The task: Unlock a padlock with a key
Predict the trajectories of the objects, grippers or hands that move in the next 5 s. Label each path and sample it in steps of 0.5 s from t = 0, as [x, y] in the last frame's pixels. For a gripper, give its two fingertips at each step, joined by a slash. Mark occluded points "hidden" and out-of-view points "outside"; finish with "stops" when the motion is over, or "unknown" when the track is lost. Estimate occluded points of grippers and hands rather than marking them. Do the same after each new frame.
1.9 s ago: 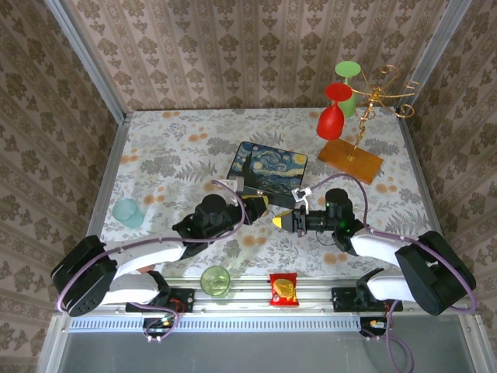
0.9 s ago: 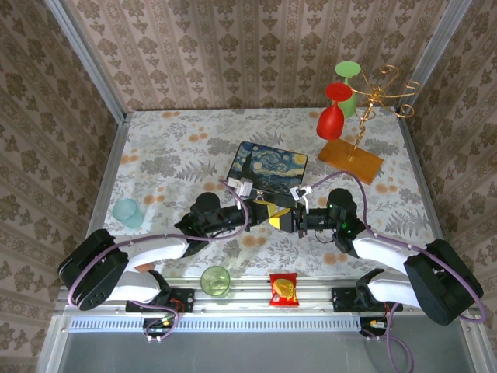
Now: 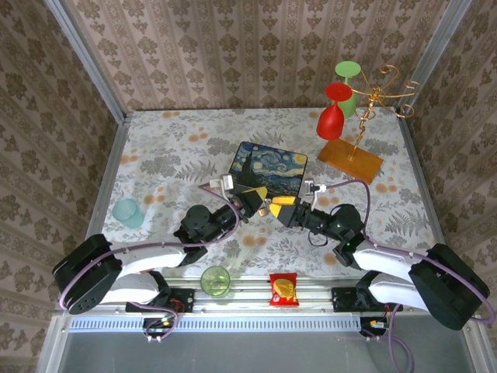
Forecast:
small metal key: [269, 200] [265, 194] [264, 194] [264, 194] [267, 197] [276, 202] [283, 205] [290, 208] [290, 204] stops
robot's left gripper: [266, 188]/[266, 188] [263, 183]/[263, 183] [263, 182]/[263, 182] [262, 182]/[262, 182] [251, 186]/[257, 186] [238, 203]/[256, 201] [256, 210]/[271, 209] [264, 206]/[274, 206] [268, 207]/[272, 207] [267, 209]/[269, 208] [269, 205]/[269, 205]
robot's right gripper: [271, 205]/[273, 199] [265, 197]/[266, 193] [263, 197]/[264, 196] [264, 196]/[264, 195] [267, 197]/[267, 197] [288, 216]/[288, 216] [291, 219]/[292, 219] [292, 210]/[292, 210] [293, 207]/[293, 207] [295, 200]/[295, 200] [293, 203]/[294, 203]

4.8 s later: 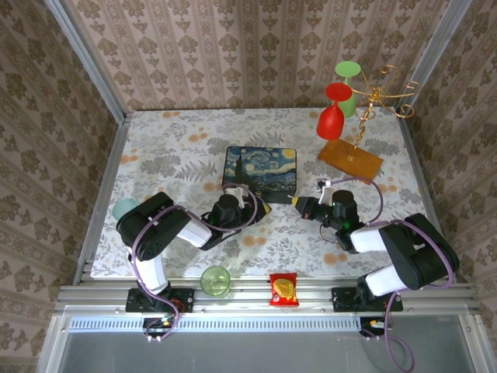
small brass padlock: [265, 205] [266, 202] [268, 195] [269, 190] stops
small metal key: [291, 197] [287, 208] [282, 214] [282, 206] [281, 199] stops
robot's left gripper: [267, 207]/[268, 207] [270, 203]/[270, 202] [272, 197]/[273, 196] [274, 190]/[274, 190] stops
robot's right gripper: [293, 199]/[294, 199] [291, 209]/[291, 209] [282, 217]/[283, 217] [282, 206]/[282, 206] [283, 200]/[283, 200] stops

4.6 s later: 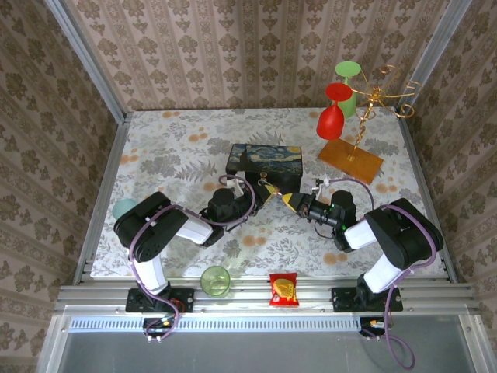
Starry Night tin box: [264, 169] [265, 169] [265, 169] [266, 169] [266, 169] [267, 169] [267, 168] [268, 165] [270, 164] stops

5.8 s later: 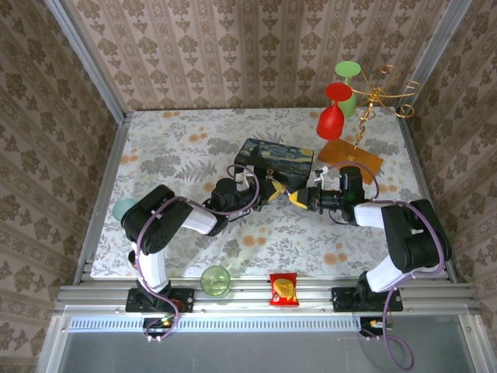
small brass padlock: [276, 185] [277, 186] [277, 186] [278, 186] [278, 186] [280, 192] [281, 198] [278, 199] stops
small metal key: [287, 192] [288, 193] [288, 193] [287, 192] [285, 191] [286, 198] [284, 206] [283, 207] [282, 206] [282, 206] hidden
robot's left gripper: [282, 187]/[283, 187] [283, 188]/[283, 187] [282, 188]/[283, 188] [284, 188]/[284, 188] [283, 187]/[283, 187] [286, 196]/[287, 193] [283, 203]/[287, 198] [282, 200]/[283, 199] stops
robot's right gripper: [290, 198]/[290, 198] [291, 196]/[291, 196] [291, 195]/[291, 195] [289, 195]/[289, 195] [286, 192]/[286, 192] [285, 201]/[285, 201] [283, 210]/[284, 210] [283, 211]/[284, 211] [283, 209]/[283, 209] [280, 206]/[286, 209] [287, 216]/[295, 215]

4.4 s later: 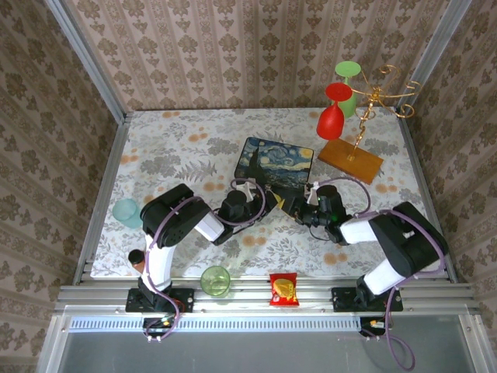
small brass padlock: [277, 198] [277, 201] [276, 203] [276, 204] [278, 205] stops
small metal key: [282, 206] hidden hidden hidden hidden hidden [281, 218] [283, 218] [280, 218] stops
robot's left gripper: [281, 199]/[281, 198] [281, 201]/[282, 200] [281, 202]/[281, 201] [278, 204]/[279, 203] [270, 204]/[273, 200] [270, 204]/[273, 200] [270, 202]/[276, 199] [275, 202]/[279, 201] [274, 203]/[278, 203] [267, 203]/[273, 202] [257, 200]/[264, 198]
robot's right gripper: [278, 206]/[282, 209] [289, 212]/[296, 212] [278, 214]/[283, 212] [279, 214]/[281, 213] [279, 218]/[280, 218] [277, 217]/[277, 217] [276, 222]/[277, 222] [278, 222]/[279, 223] [278, 222]/[281, 222] [288, 215]/[295, 216] [277, 202]/[284, 203]

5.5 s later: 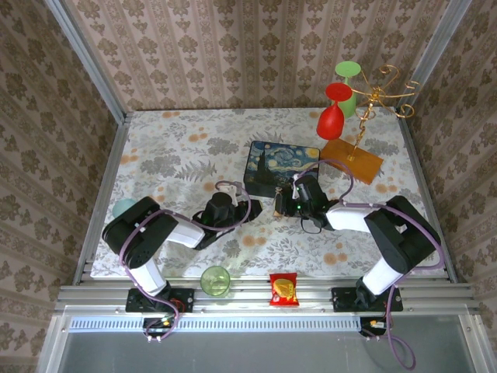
Starry Night tin box: [282, 171] [282, 171] [284, 172] [289, 173] [293, 175] [297, 177] [299, 178] [300, 178] [301, 177] [298, 176] [296, 175]
small brass padlock: [277, 207] [278, 208] [280, 208] [286, 208] [292, 208] [298, 210] [300, 209] [305, 207] [310, 204] [320, 201] [328, 199]
small metal key: [277, 218] [278, 218] [280, 218] [285, 219] [290, 219] [294, 221] [294, 219] [298, 217] [301, 211] [312, 207] [319, 205]
robot's left gripper: [257, 205]/[263, 202] [257, 205]/[263, 202] [261, 186]/[269, 185] [280, 155]/[291, 159] [281, 166]/[286, 169] [282, 171]/[285, 173] [282, 172]/[284, 173] [283, 174]/[285, 175] [282, 175]/[284, 175] [279, 174]/[280, 175] [271, 170]/[272, 170]
robot's right gripper: [276, 204]/[282, 204] [275, 201]/[277, 201] [279, 196]/[279, 196] [281, 196]/[282, 196] [292, 205]/[292, 205] [297, 208]/[297, 208] [301, 207]/[301, 207] [308, 205]/[308, 205] [309, 202]/[309, 202] [318, 199]/[318, 199] [333, 199]/[333, 200]

